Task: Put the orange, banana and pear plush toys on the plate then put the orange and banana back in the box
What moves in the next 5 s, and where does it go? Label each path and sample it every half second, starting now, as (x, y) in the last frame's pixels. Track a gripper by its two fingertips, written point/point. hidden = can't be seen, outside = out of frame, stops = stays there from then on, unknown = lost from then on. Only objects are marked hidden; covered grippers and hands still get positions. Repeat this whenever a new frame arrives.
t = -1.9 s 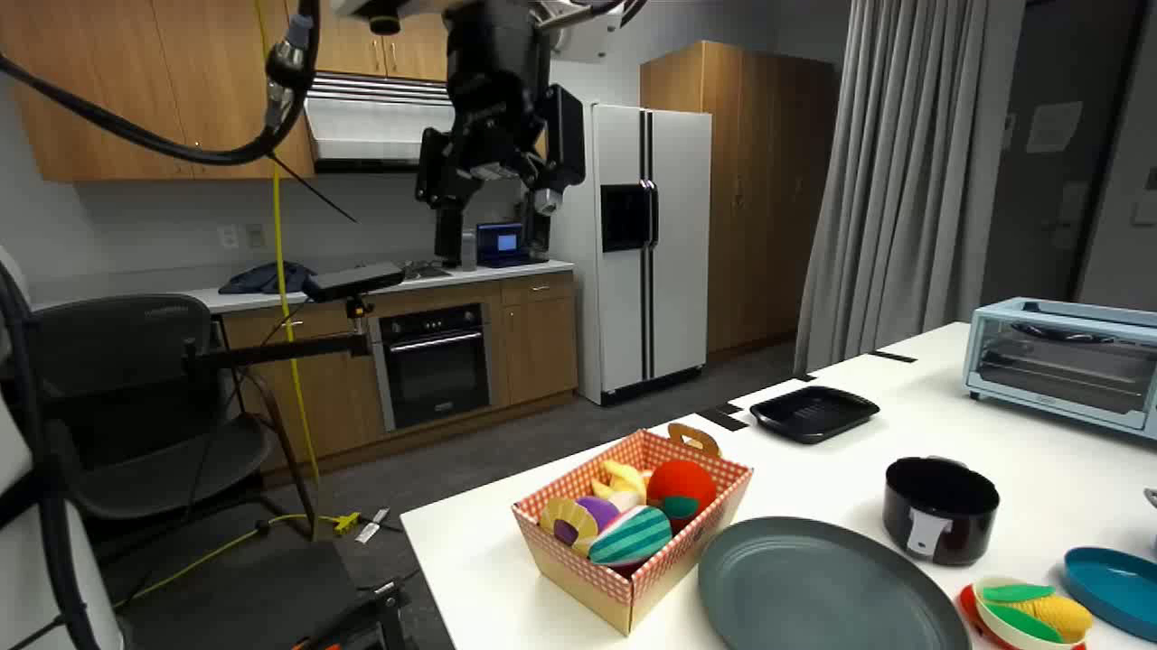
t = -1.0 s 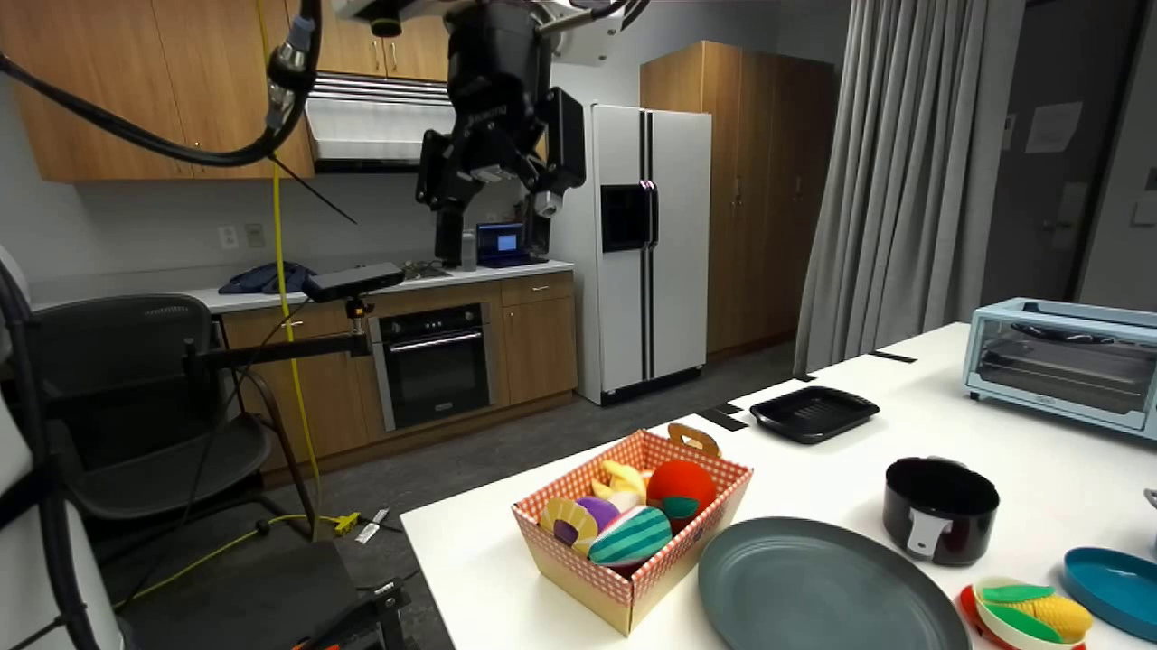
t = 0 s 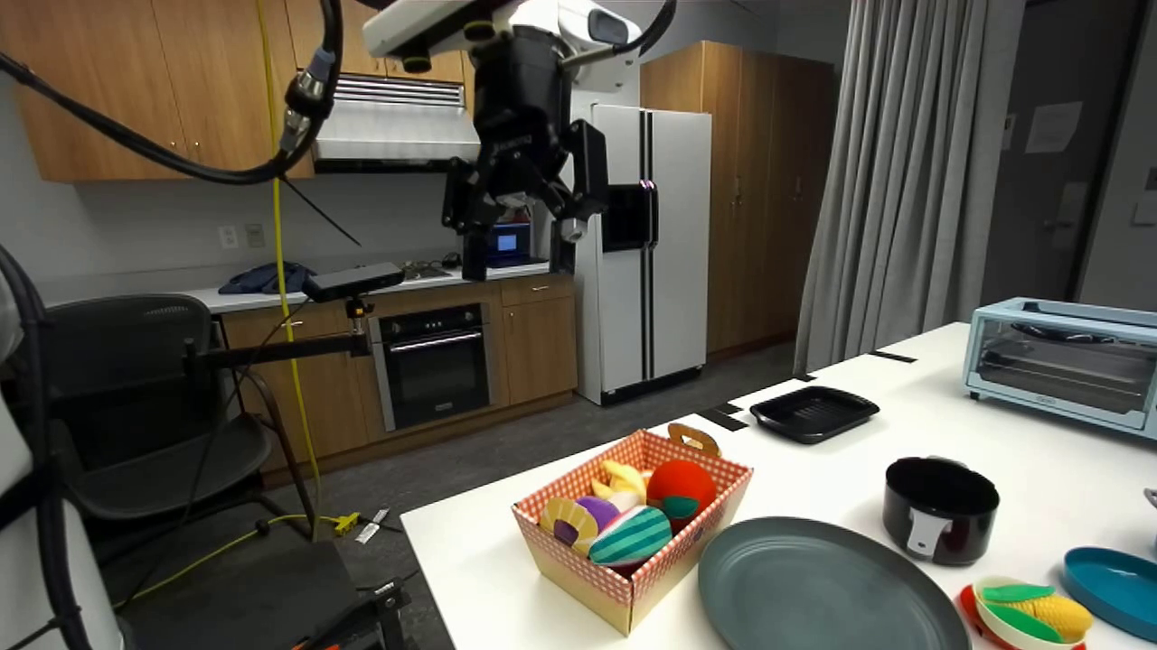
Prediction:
round red-orange plush fruit: (680, 493) (680, 493) (680, 493) (680, 493) (680, 493) (680, 493) (680, 493) (682, 494) (687, 488) (691, 483) (705, 471)
gripper: (563, 272)/(481, 280) (605, 314)/(526, 316) (642, 353)/(569, 350) (686, 382)/(614, 382) (713, 416)/(644, 412) (730, 447)/(663, 439) (721, 487)/(656, 474) (722, 493)/(658, 479) (710, 498)/(654, 485) (702, 501)/(676, 495) (717, 467)/(698, 462)

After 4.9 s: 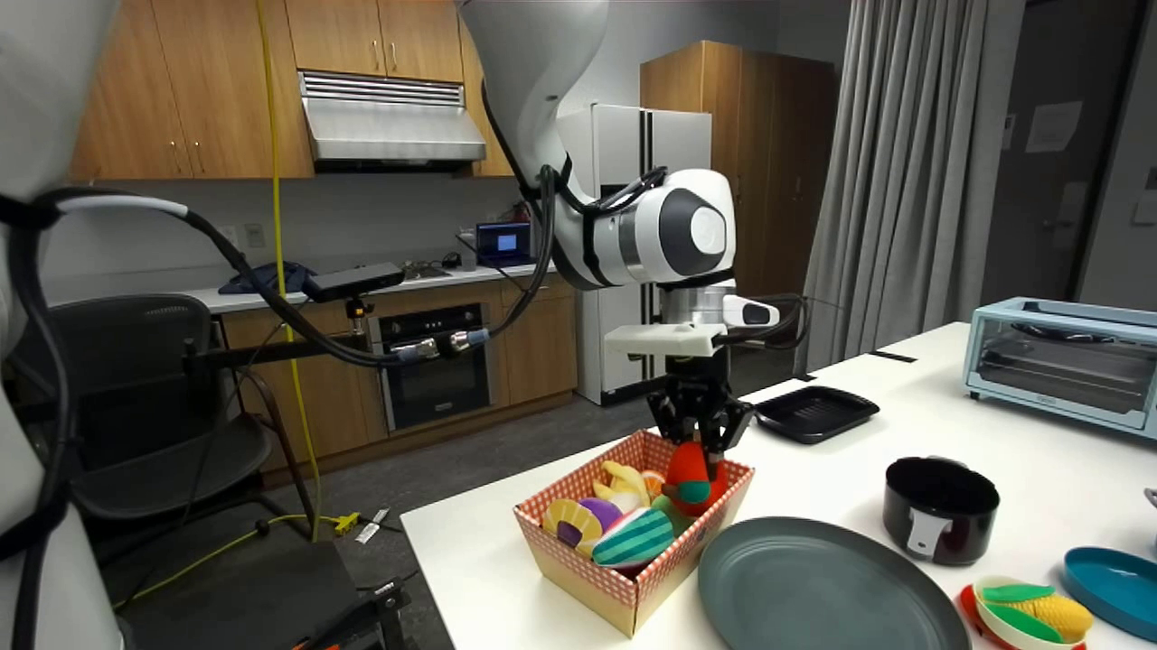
round red-orange plush fruit: (694, 478) (736, 450) (762, 473) (778, 523) (795, 572) (790, 560) stops
gripper: (710, 480)/(691, 475) (748, 440)/(728, 435) (789, 457)/(767, 450) (818, 483)/(788, 472) (847, 486)/(777, 462) (843, 481)/(770, 458) (788, 457)/(722, 441) (714, 455)/(655, 440) (678, 451)/(609, 443) (692, 449)/(618, 444) (680, 450)/(609, 446)

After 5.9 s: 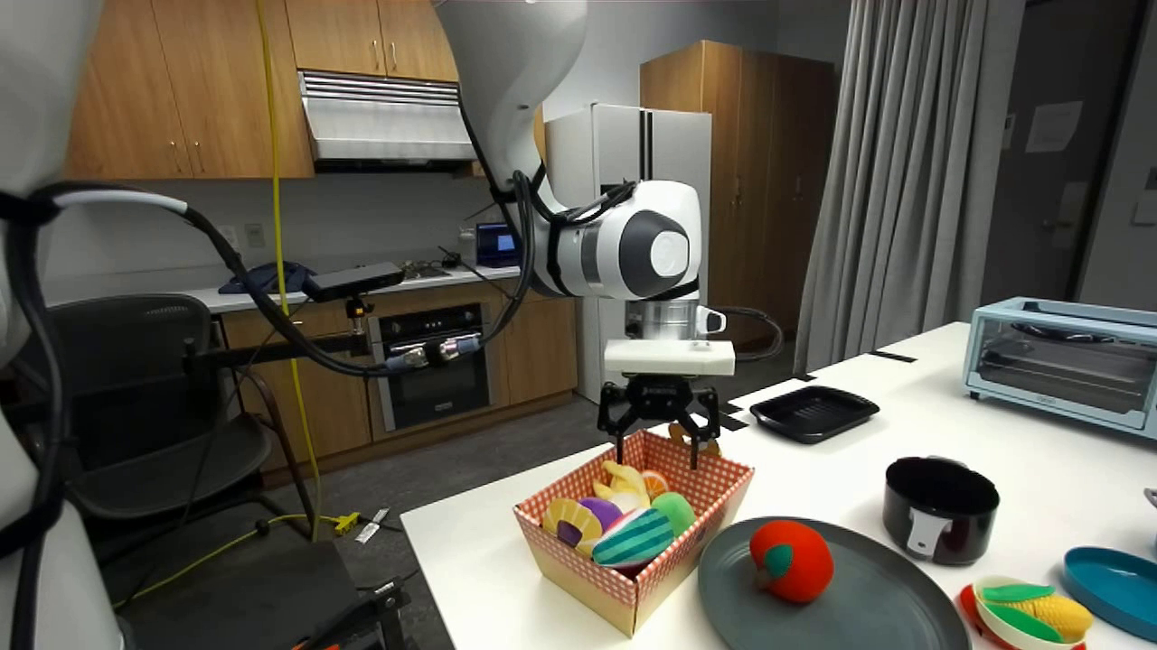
yellow banana plush: (622, 489) (622, 489) (622, 489) (625, 491) (636, 481) (653, 451) (671, 421) (733, 429) (784, 447) (819, 469) (842, 496)
gripper: (691, 466)/(625, 462) (682, 486)/(615, 479) (664, 492)/(598, 482) (660, 513)/(601, 502) (647, 515)/(624, 510) (651, 476)/(644, 475) (680, 416)/(673, 415) (745, 424)/(736, 422) (794, 445)/(785, 442) (829, 471)/(820, 468) (858, 490)/(822, 474)

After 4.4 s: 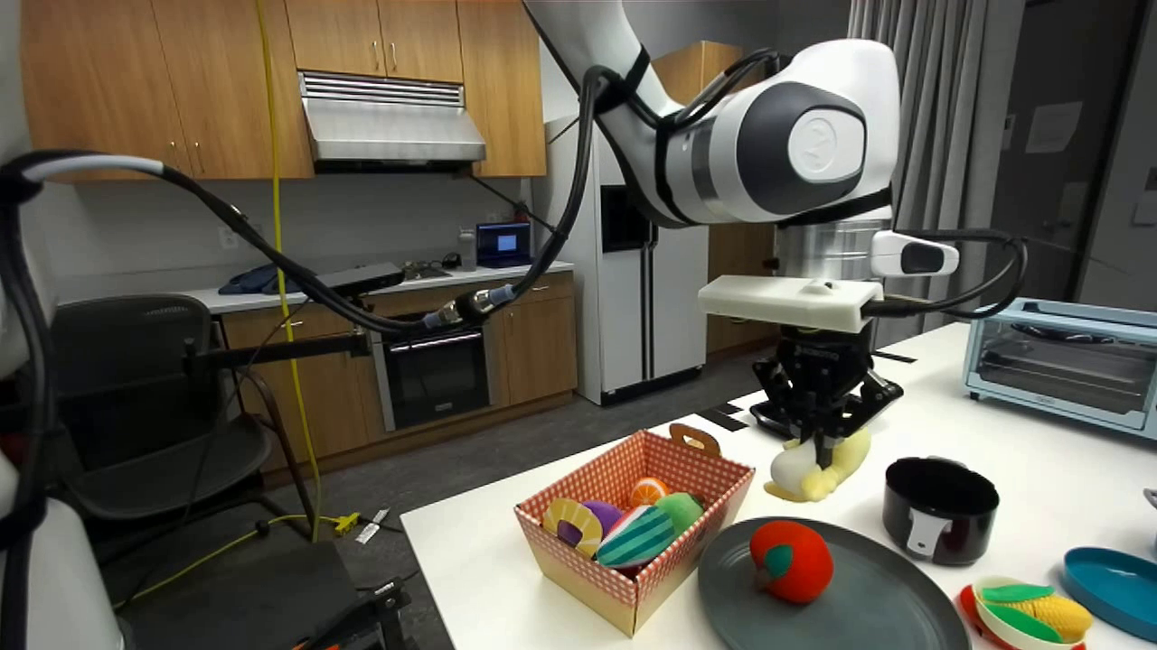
yellow banana plush: (815, 466) (836, 481) (874, 582) (880, 621) stops
gripper: (821, 466)/(812, 463) (852, 487)/(827, 477) (878, 490)/(804, 459) (852, 475)/(772, 444) (798, 461)/(726, 435) (737, 443)/(672, 426) (702, 443)/(637, 430) (711, 460)/(641, 450) (721, 467)/(653, 459) (720, 493)/(654, 484) (720, 508)/(654, 497)

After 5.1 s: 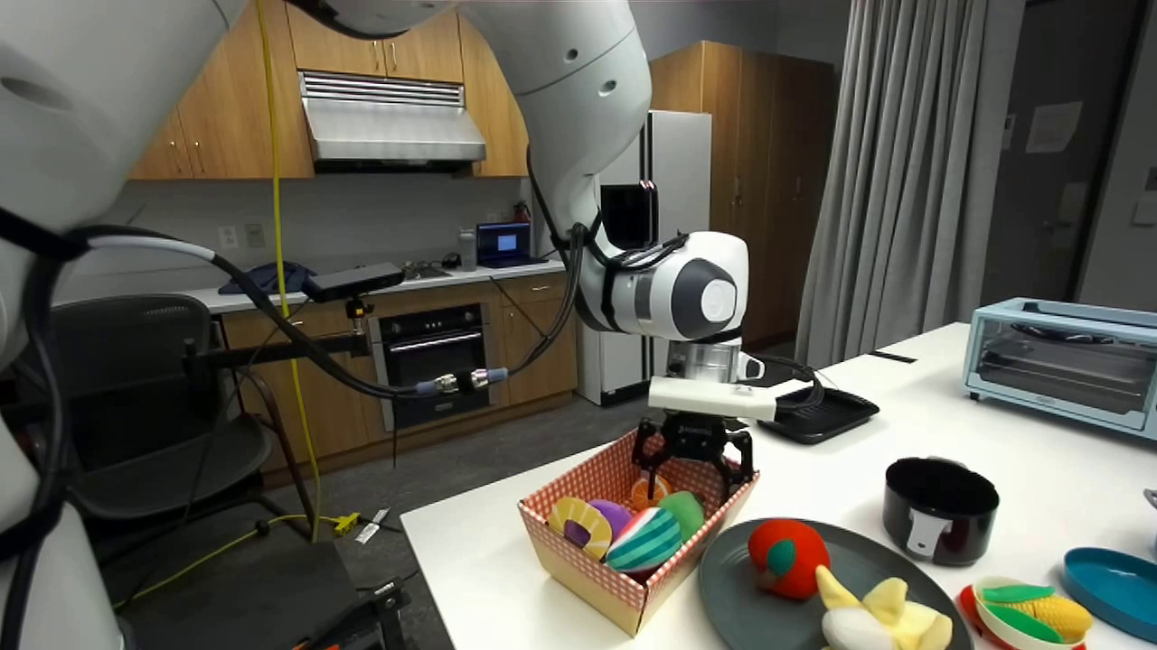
green pear plush: (680, 516) (682, 520) (682, 518) (705, 481) (729, 444) (748, 430) (756, 465) (764, 499) (771, 537) (779, 580) (785, 612)
gripper: (720, 508)/(655, 498) (704, 516)/(673, 510) (694, 514)/(686, 512) (696, 473)/(688, 472) (716, 407)/(708, 407) (771, 424)/(761, 423) (788, 476)/(778, 473) (784, 501)/(775, 498) (800, 511)/(756, 496) (823, 507)/(737, 480) (834, 488)/(748, 464)

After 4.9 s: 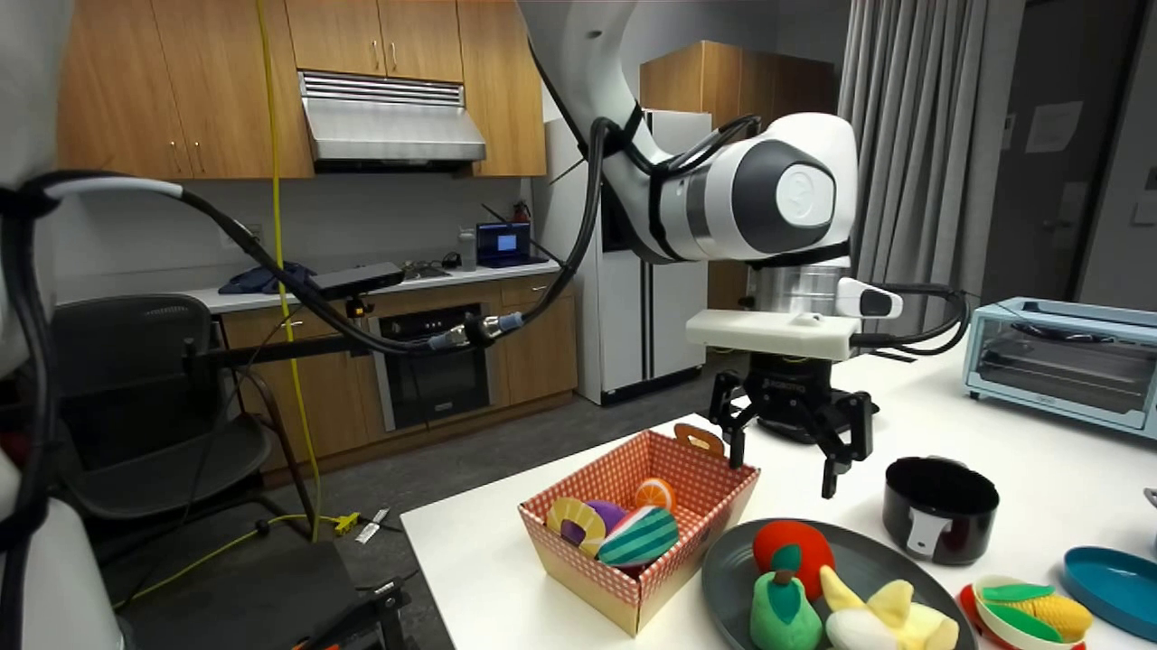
round red-orange plush fruit: (794, 560) (794, 560) (794, 560) (794, 560) (794, 560) (795, 561) (796, 552) (793, 499) (762, 447) (729, 437) (703, 445)
gripper: (826, 495)/(741, 470) (848, 485)/(763, 463) (844, 514)/(763, 489) (844, 538)/(763, 510) (830, 566)/(751, 535) (815, 566)/(766, 547) (804, 558)/(781, 549) (802, 497)/(783, 492) (772, 436)/(753, 434) (720, 424)/(702, 423) (718, 434)/(674, 431)

